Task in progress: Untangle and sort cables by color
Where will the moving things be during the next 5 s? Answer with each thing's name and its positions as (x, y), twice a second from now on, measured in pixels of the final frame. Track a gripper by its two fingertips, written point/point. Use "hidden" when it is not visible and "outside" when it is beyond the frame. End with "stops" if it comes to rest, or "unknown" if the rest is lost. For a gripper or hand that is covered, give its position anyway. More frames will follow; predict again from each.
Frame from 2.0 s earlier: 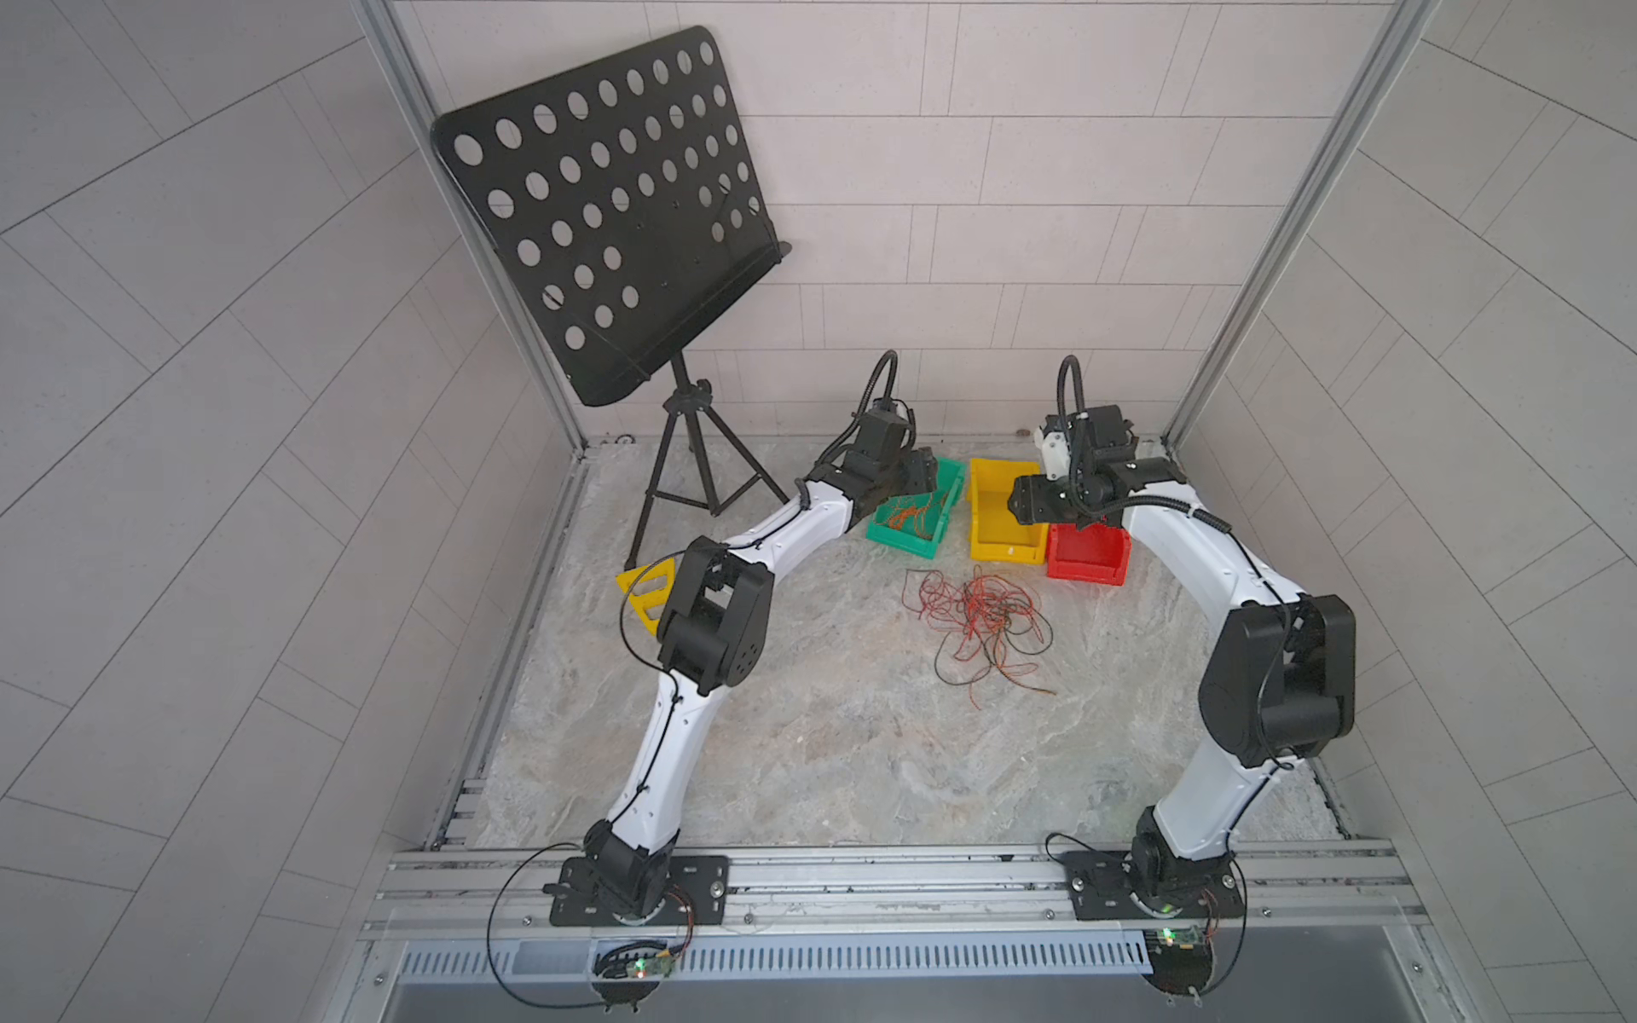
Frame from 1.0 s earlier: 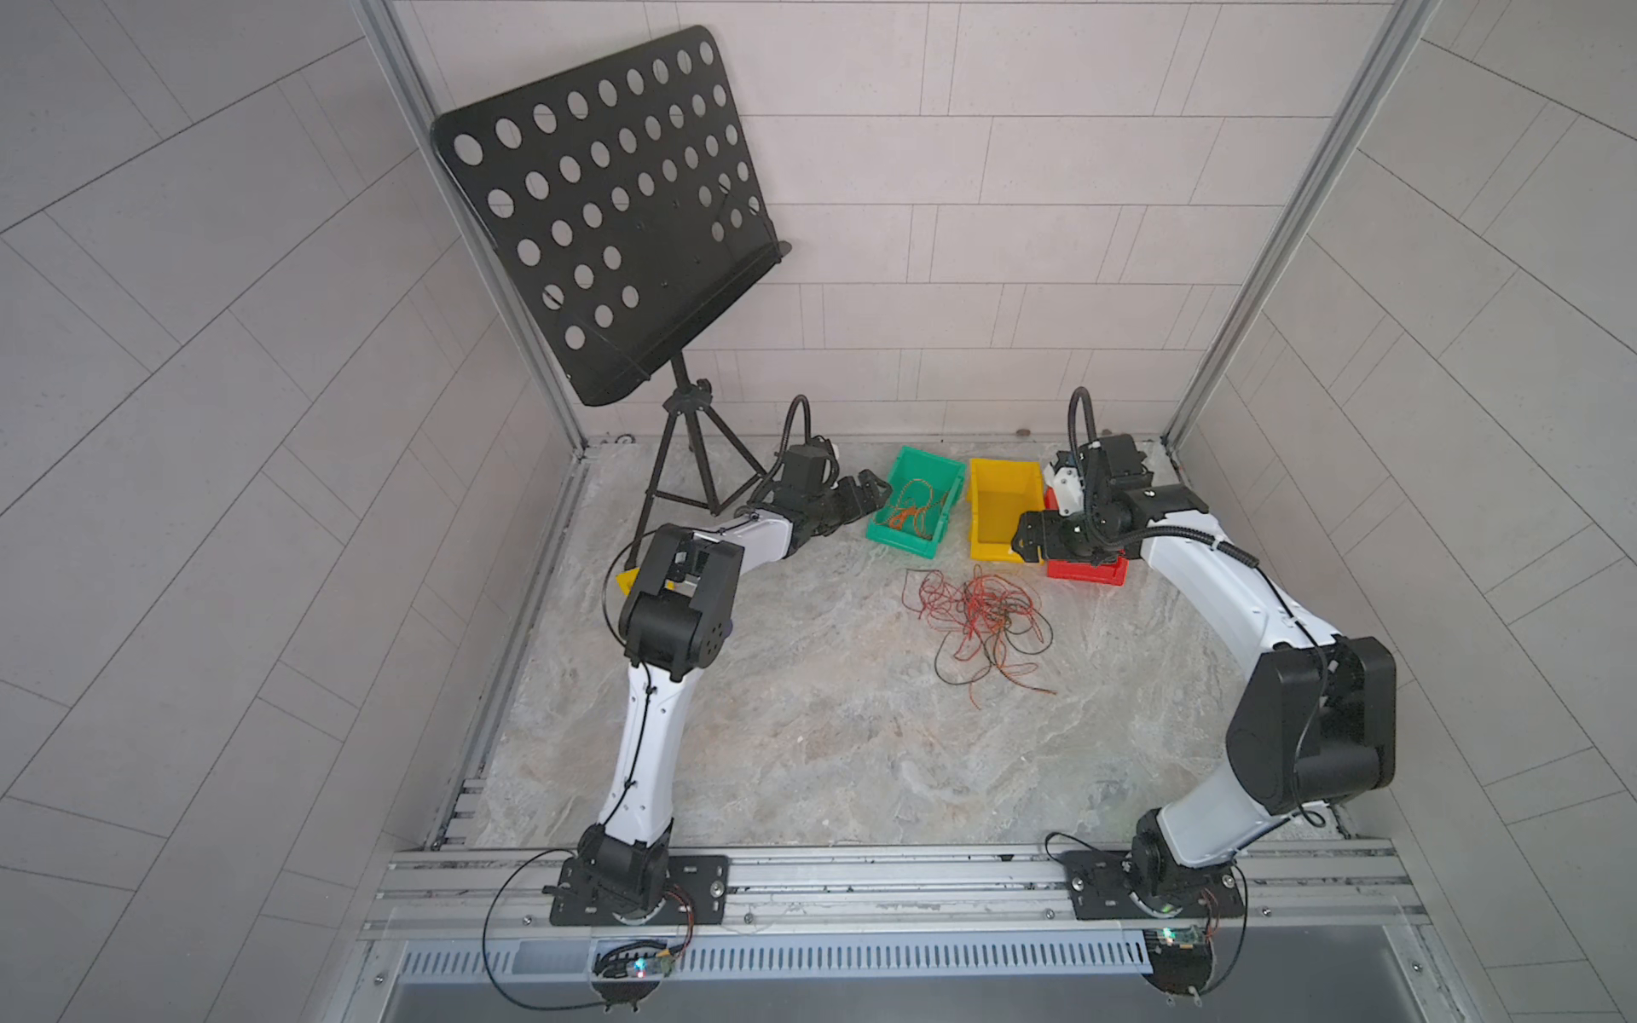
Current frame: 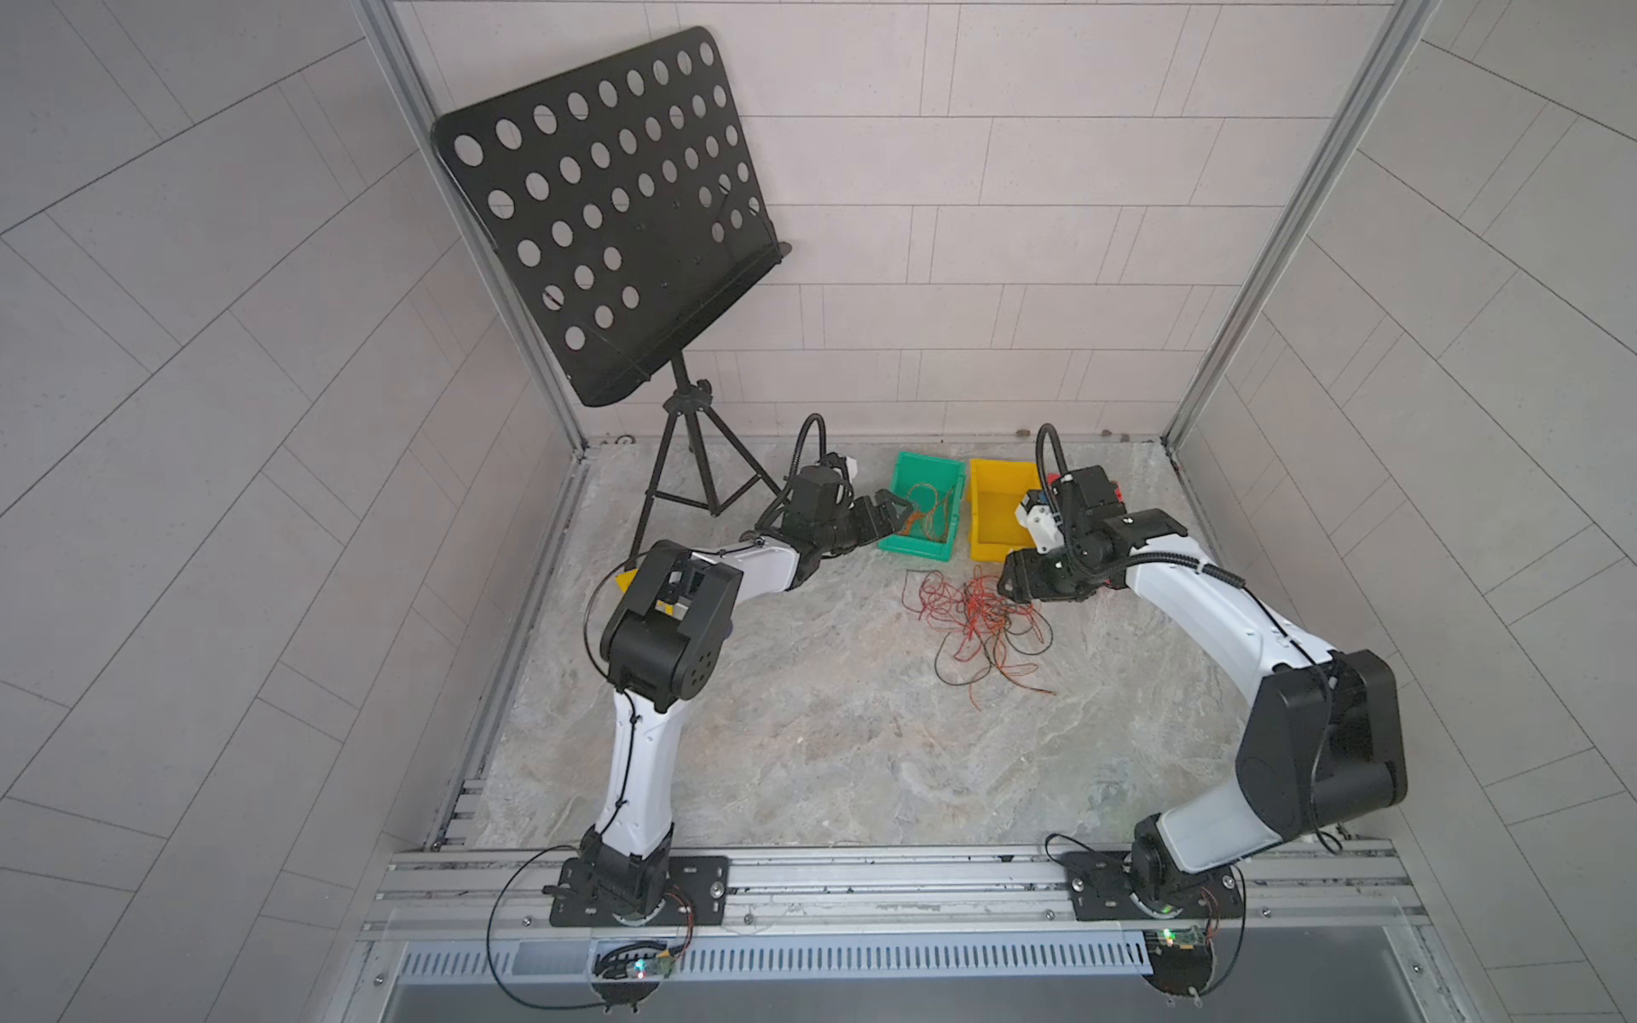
red cable: (975, 614) (975, 613) (972, 611) (965, 612) (966, 624) (961, 627) (954, 621) (938, 618) (927, 592) (896, 540) (865, 510)
orange cable: (982, 629) (982, 628) (980, 627) (974, 631) (972, 645) (969, 651) (961, 650) (948, 650) (949, 650) (924, 646) (881, 641)
black cable: (987, 639) (987, 639) (985, 639) (976, 640) (964, 652) (961, 649) (954, 649) (941, 655) (946, 657) (927, 656) (886, 651)
red cable: (992, 634) (992, 634) (990, 631) (984, 632) (979, 642) (976, 641) (967, 639) (953, 637) (947, 630) (925, 623) (888, 618)
left gripper: (905, 499)/(903, 522) (896, 499)/(893, 520) (890, 514)/(884, 532) (905, 562)/(897, 580) (962, 587)/(952, 602) (993, 568)/(983, 581) (970, 557)/(967, 565) (953, 546)/(950, 554) (919, 504)/(916, 512) (870, 418)/(869, 427) (854, 383)/(854, 392)
right gripper: (998, 583)/(1005, 598) (1003, 590)/(1007, 601) (1008, 568)/(1010, 575) (998, 523)/(1001, 531) (992, 493)/(995, 501) (992, 493)/(995, 501) (992, 528)/(996, 539) (956, 598)/(961, 610) (956, 609)/(961, 618) (963, 623)/(968, 632) (948, 621)/(956, 634)

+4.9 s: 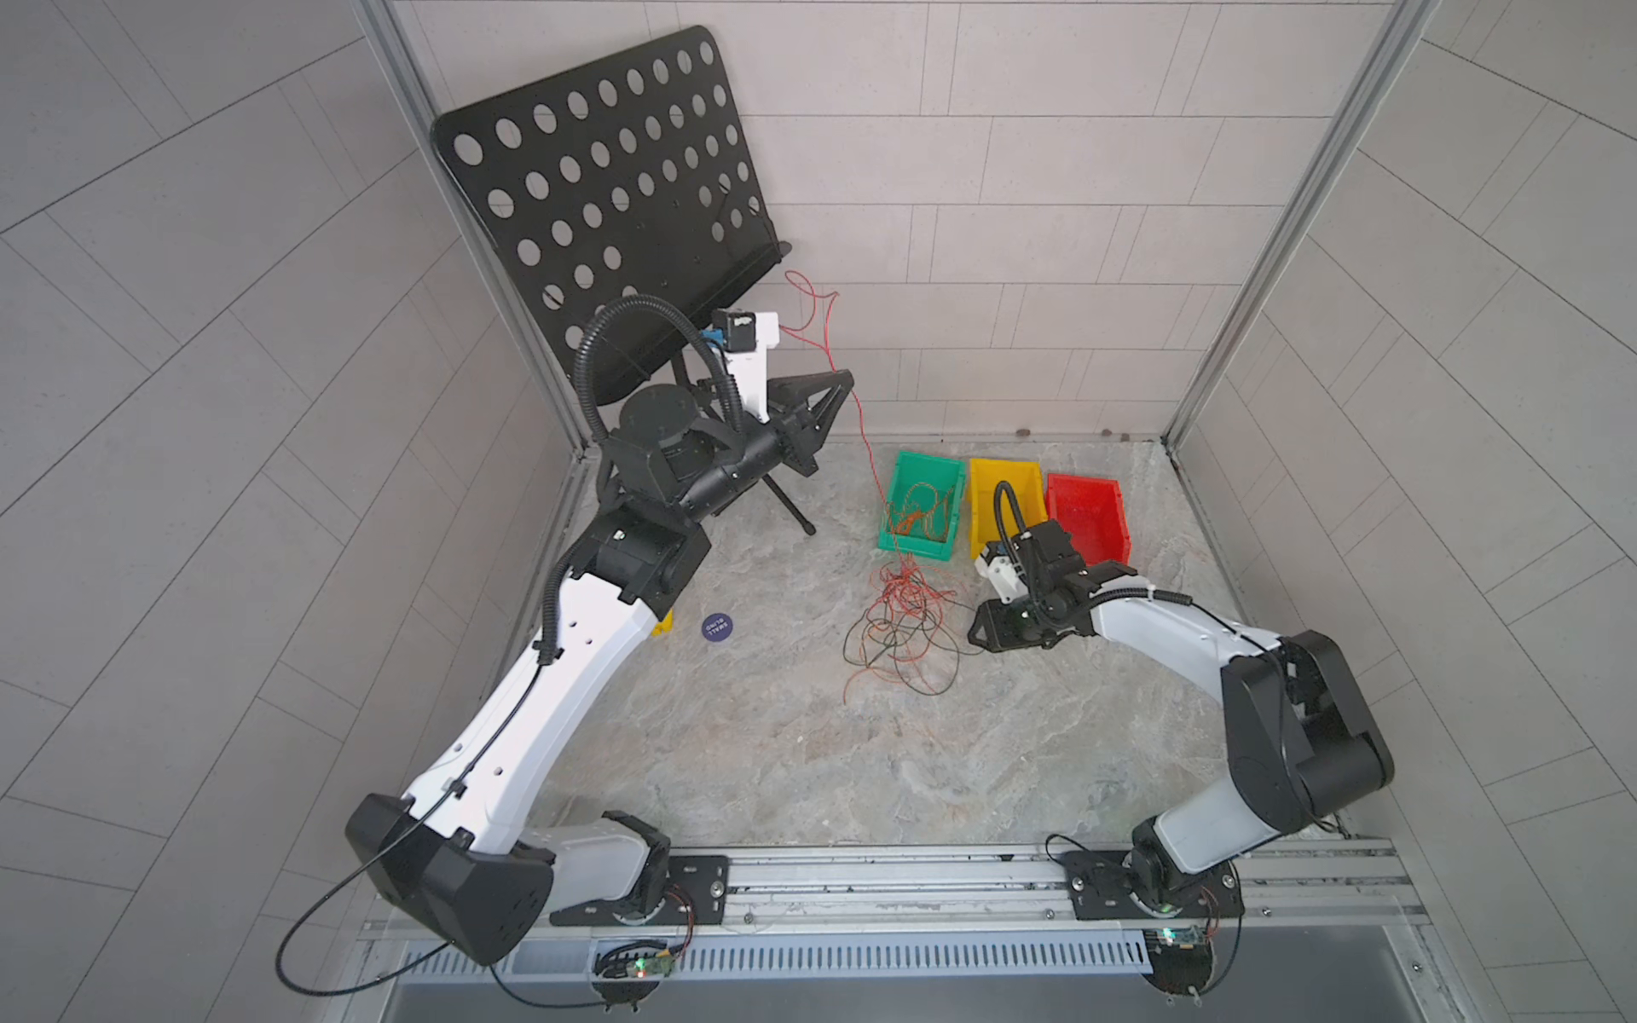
red cable: (875, 506) (839, 522) (839, 522) (826, 458) (842, 473) (839, 471) (852, 519) (900, 591) (931, 606) (946, 609) (949, 611)
orange cable: (898, 642) (836, 637) (836, 637) (873, 639) (888, 639) (888, 639) (893, 639) (921, 624) (929, 627) (939, 621) (941, 621)
black cable: (903, 652) (839, 650) (839, 647) (879, 632) (895, 632) (895, 632) (890, 637) (921, 632) stops
red cable: (905, 619) (842, 616) (842, 616) (897, 614) (913, 611) (913, 616) (916, 619) (941, 606) (946, 611) stops
left gripper: (852, 373)/(852, 384) (862, 409)/(862, 417) (857, 404)/(857, 412) (778, 308)/(778, 318) (783, 332)/(783, 343) (775, 327)/(778, 338) (773, 399)/(775, 409) (816, 537)/(806, 558) (885, 586)/(875, 606) (939, 624)/(929, 639) (931, 596)/(926, 609)
right gripper: (967, 632)/(972, 642) (898, 593)/(911, 611) (849, 596)/(857, 606) (905, 626)/(910, 634) (926, 616)/(931, 627) (908, 581)/(913, 591) (921, 563)/(923, 570) (936, 537)/(939, 545) stops

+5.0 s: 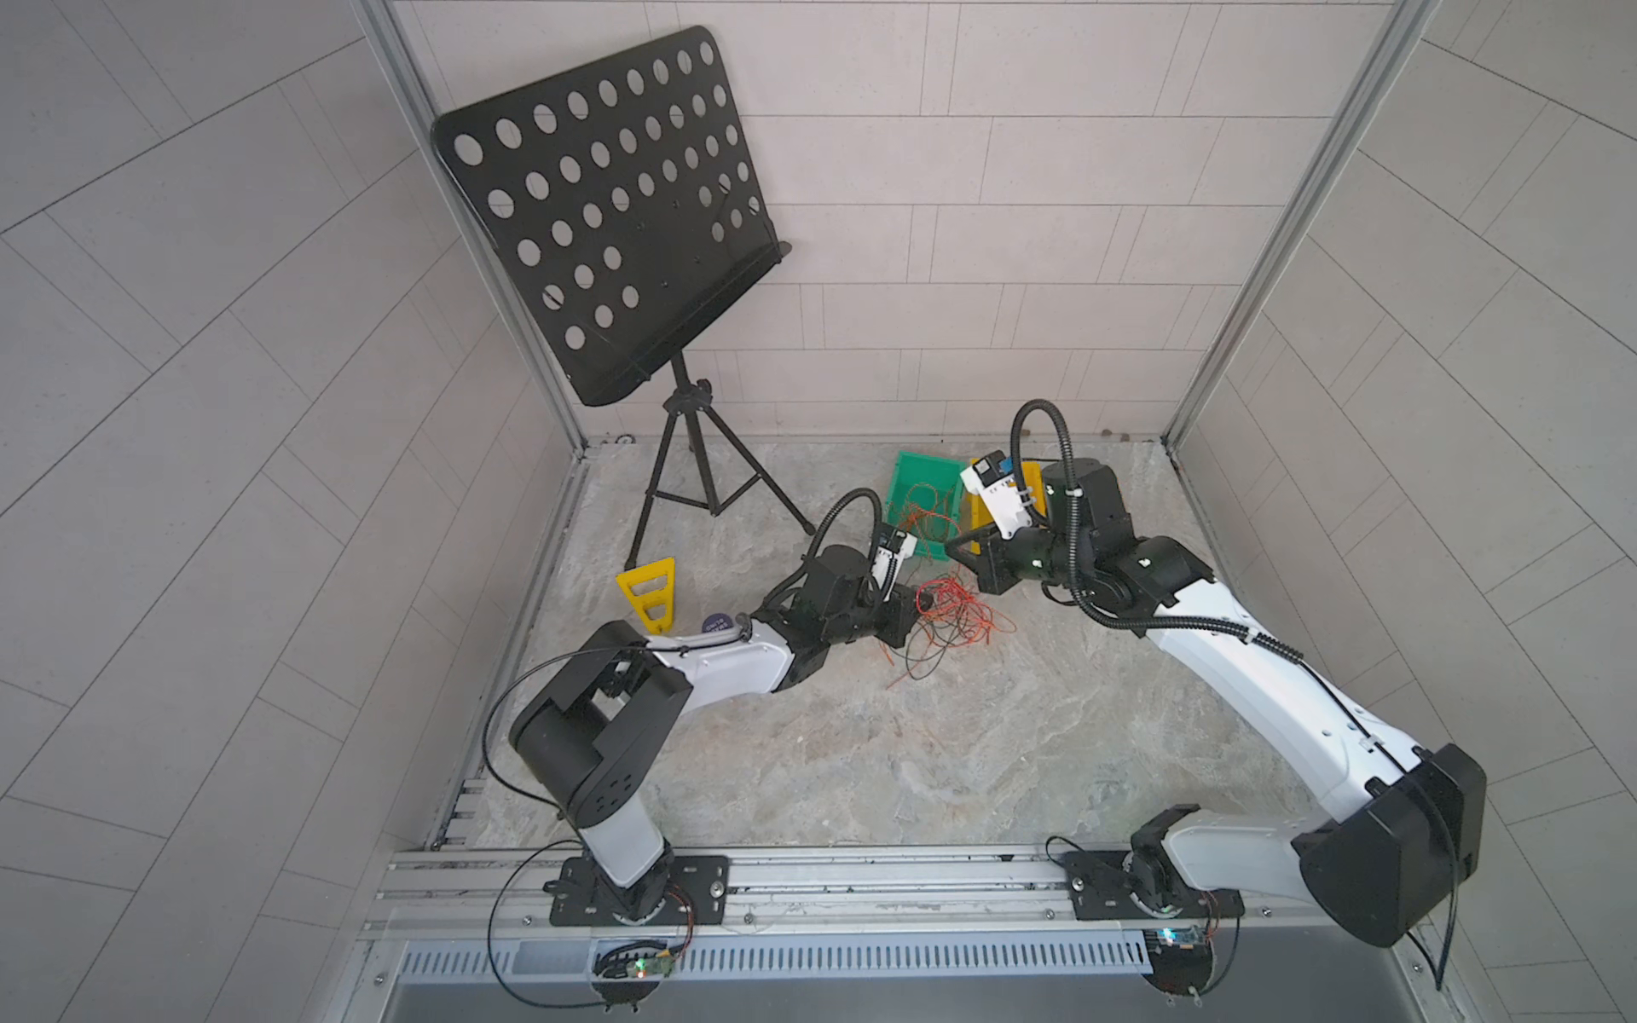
red cable: (949, 611) (945, 609) (938, 612) (944, 634) (944, 634) (913, 642) (890, 637) (875, 619) (875, 611) stops
orange cable: (941, 621) (943, 607) (943, 601) (949, 619) (949, 621) (918, 652) (893, 655) (872, 644) (878, 637) stops
black cable: (926, 634) (924, 641) (917, 635) (922, 637) (925, 639) (926, 632) (908, 650) (885, 650) stops
red cable: (954, 614) (948, 618) (938, 624) (946, 644) (946, 644) (916, 652) (890, 655) (872, 647) (887, 641) (901, 635) (908, 632)
left gripper: (931, 596)/(926, 609) (920, 619)/(917, 628) (907, 612)/(901, 623) (898, 608)/(890, 623) (923, 631)/(915, 644) (900, 609)/(898, 616) (888, 598)/(885, 606) (880, 575)/(877, 583) (876, 563)/(874, 571) (873, 551)/(870, 559) (872, 550)/(870, 558)
right gripper: (944, 542)/(946, 550) (978, 495)/(980, 503) (994, 494)/(997, 502) (958, 527)/(961, 535) (955, 529)/(957, 537) (964, 565)/(967, 573) (921, 586)/(931, 601) (898, 624)/(903, 634) (900, 612)/(907, 625) (903, 600)/(910, 615) (877, 606)/(893, 624)

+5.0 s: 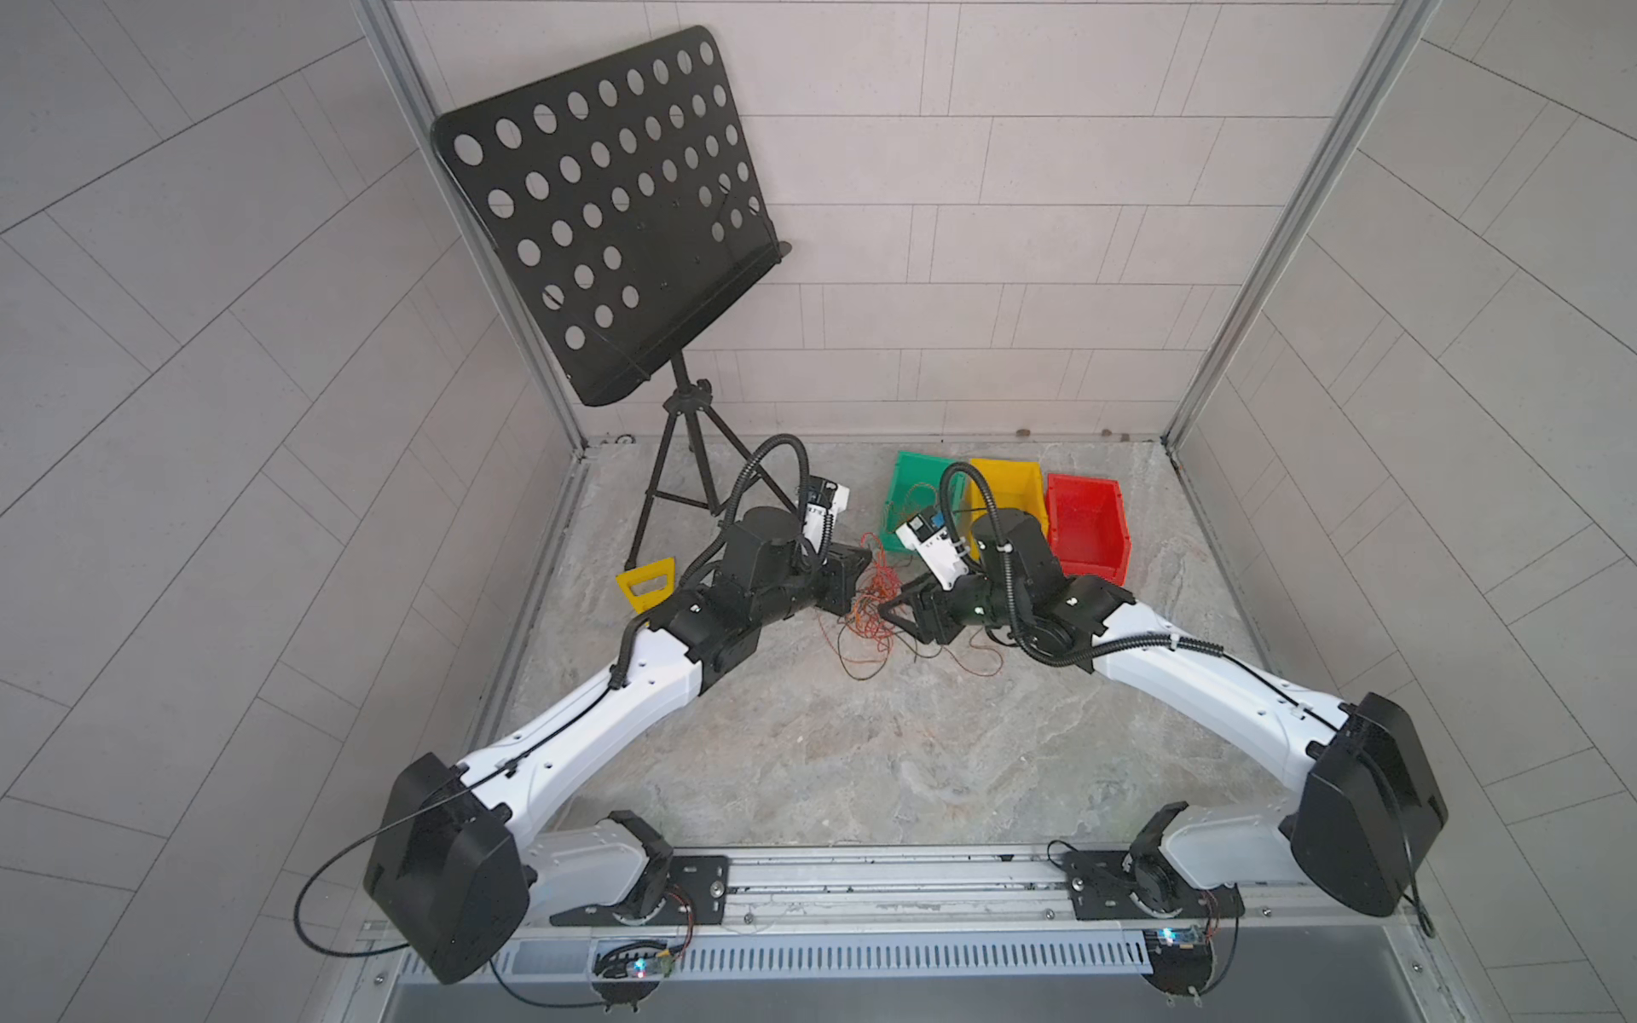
red cable: (875, 601) (875, 597) (866, 567) (859, 537) (838, 542) (820, 550) (824, 543) (823, 496) (818, 455) (830, 507) (844, 529)
orange cable: (885, 629) (885, 627) (879, 627) (890, 627) (861, 621) (837, 615) (845, 620) (855, 629) (867, 633) stops
black cable: (888, 639) (885, 637) (874, 637) (883, 629) (839, 626) (800, 621) (814, 629) (826, 632) (838, 637) stops
red cable: (908, 632) (906, 627) (896, 615) (900, 604) (872, 611) (854, 622) (866, 629) (885, 639) (910, 645) (928, 652) (934, 655)
left gripper: (872, 550)/(870, 558) (872, 548)/(870, 555) (830, 499)/(827, 507) (795, 463)/(795, 471) (798, 473)/(797, 481) (806, 486)/(803, 494) (803, 463)/(801, 471) (792, 422)/(792, 430) (790, 426)/(790, 433) (809, 473)/(809, 480) (826, 499)/(824, 506)
right gripper: (877, 606)/(893, 624) (880, 604)/(888, 615) (913, 626)/(919, 635) (946, 652)/(952, 660) (933, 621)/(929, 639) (890, 575)/(876, 599) (837, 606)/(835, 620) (863, 645)/(868, 653) (900, 625)/(899, 643) (931, 546)/(913, 589) (892, 511)/(876, 574)

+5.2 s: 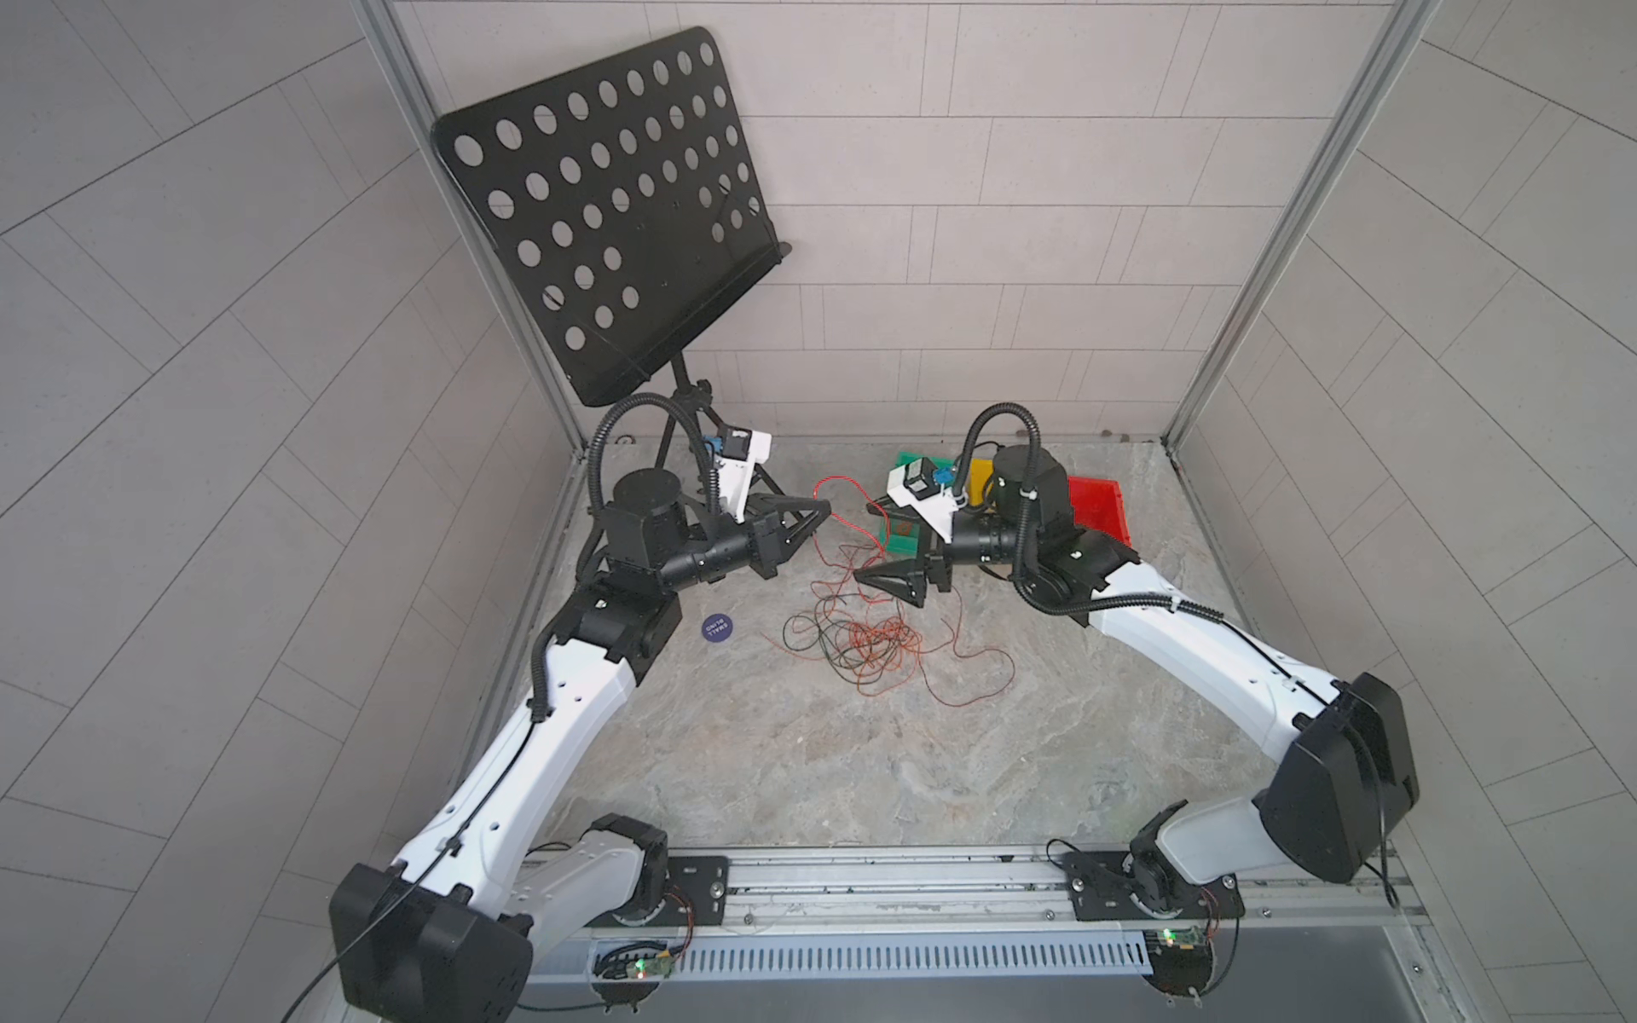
red cable: (849, 532) (849, 535) (878, 525) (1033, 471) (1011, 471) (1003, 483) (1003, 493) stops
left gripper: (831, 504)/(829, 511) (831, 504)/(829, 511) (815, 497)/(838, 514) (749, 504)/(806, 524) (749, 511)/(803, 529) (751, 513)/(803, 529) (752, 514)/(804, 530) (753, 514)/(806, 531) (754, 514)/(808, 532) (776, 545)/(819, 563) (817, 604)/(840, 622)
right gripper: (867, 506)/(854, 575) (862, 542)/(859, 565) (900, 533)/(903, 541) (1044, 476)/(1046, 483) (1020, 467)/(1022, 474) (1009, 479)/(1012, 487) (1007, 495)/(1011, 503) (1006, 502)/(1012, 512) (1006, 508)/(1013, 520) (975, 539)/(982, 552) (917, 592)/(925, 605)

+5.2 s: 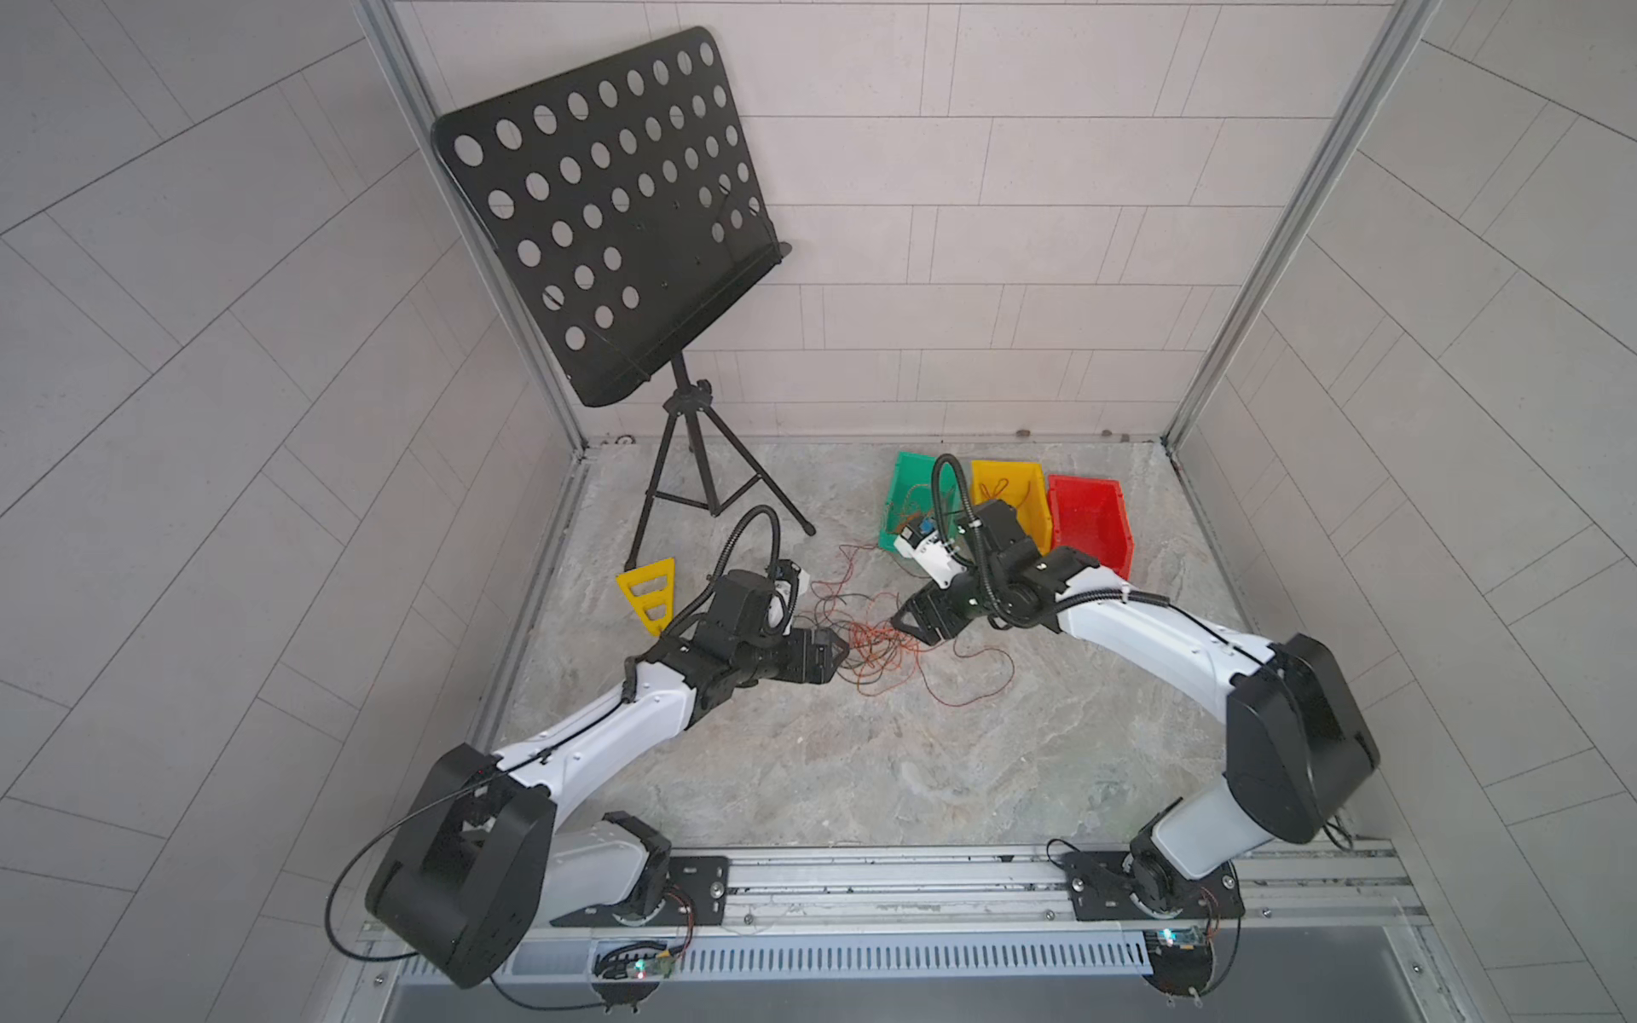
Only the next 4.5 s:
orange cable: (872, 632) (878, 619) (884, 606) (889, 591) (931, 521) (990, 453) (1001, 456) (992, 460) (992, 456) (966, 504)
black cable: (847, 637) (857, 625) (866, 615) (875, 610) (871, 621) (874, 620) (912, 611) (927, 609) (929, 609) (924, 623)
left gripper: (836, 632)/(849, 650) (859, 622)/(863, 640) (879, 612)/(876, 629) (886, 603)/(884, 614) (875, 621)/(873, 630) (874, 627)/(872, 634) (875, 614)/(866, 632) (955, 583)/(944, 601) (987, 561)/(981, 573) (961, 568)/(958, 576)
right gripper: (890, 616)/(898, 629) (893, 588)/(898, 598) (898, 559)/(901, 567) (913, 528)/(915, 536) (991, 440)/(992, 450) (1076, 356)/(1074, 366) (1066, 373)/(1063, 381) (1049, 379)/(1046, 389) (1050, 374)/(1048, 385) (1012, 422)/(1012, 431)

